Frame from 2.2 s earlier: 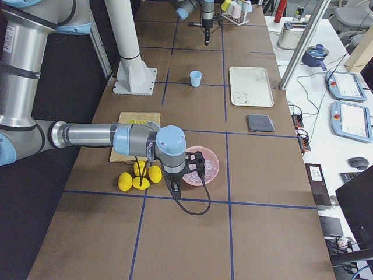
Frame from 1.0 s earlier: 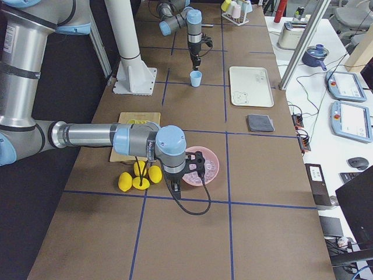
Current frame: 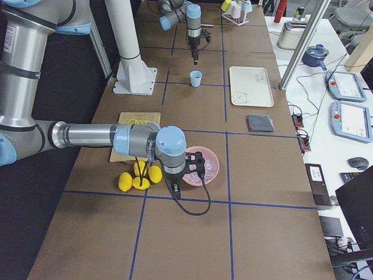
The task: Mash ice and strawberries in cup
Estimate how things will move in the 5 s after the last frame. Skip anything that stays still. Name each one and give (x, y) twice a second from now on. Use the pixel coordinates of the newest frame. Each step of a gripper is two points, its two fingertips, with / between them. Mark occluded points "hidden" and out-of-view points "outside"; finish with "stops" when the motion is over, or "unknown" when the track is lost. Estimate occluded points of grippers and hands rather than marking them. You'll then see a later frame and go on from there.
robot's left gripper: (193, 59)/(195, 66) (202, 34)/(200, 41) (210, 10)/(206, 16) outside/(208, 1) (213, 1)/(212, 6) (212, 13)/(211, 18) (209, 21)/(208, 25) (208, 23)/(207, 28) (207, 25)/(206, 29) (207, 27)/(206, 29) (209, 28)/(208, 29)

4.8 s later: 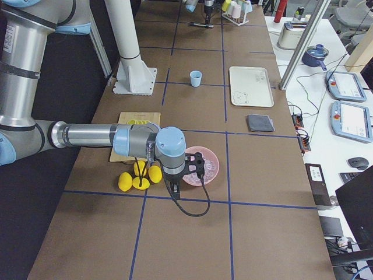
steel muddler with black tip: (201, 25) (208, 24) (212, 29) (212, 38) (206, 43) (200, 48) (194, 54) (193, 58) (196, 60) (196, 65) (196, 66)
robot's left gripper: (207, 28)/(207, 29) (212, 28)/(211, 29) (222, 31)/(219, 32) (217, 42)/(214, 41) (207, 49)/(204, 49) (204, 43)/(199, 43) (196, 48)/(191, 49) (195, 53)/(191, 55) (198, 54)/(194, 56) (199, 58)/(195, 60) (197, 62)/(193, 63)

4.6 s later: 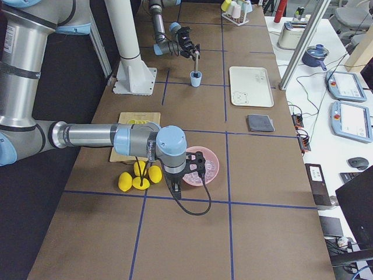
steel muddler with black tip: (196, 66) (196, 66) (196, 66) (196, 61) (196, 57) (197, 50) (199, 42) (200, 33) (199, 25) (200, 22) (201, 22)
robot's left gripper: (199, 59)/(195, 61) (197, 62)/(193, 64) (199, 58)/(195, 60) (199, 46)/(195, 48) (201, 52)/(197, 54) (204, 52)/(201, 54) (208, 45)/(206, 48) (207, 35)/(206, 38) (206, 25)/(205, 28) (207, 26)/(207, 29) (208, 26)/(208, 29)

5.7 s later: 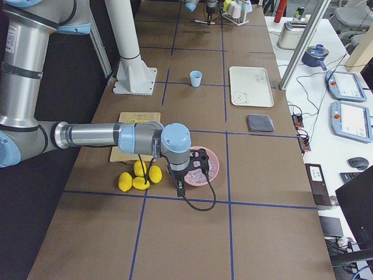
robot's left gripper: (208, 24)/(208, 26) (209, 21)/(208, 27) (212, 14)/(210, 21) outside/(212, 2) outside outside outside outside stops

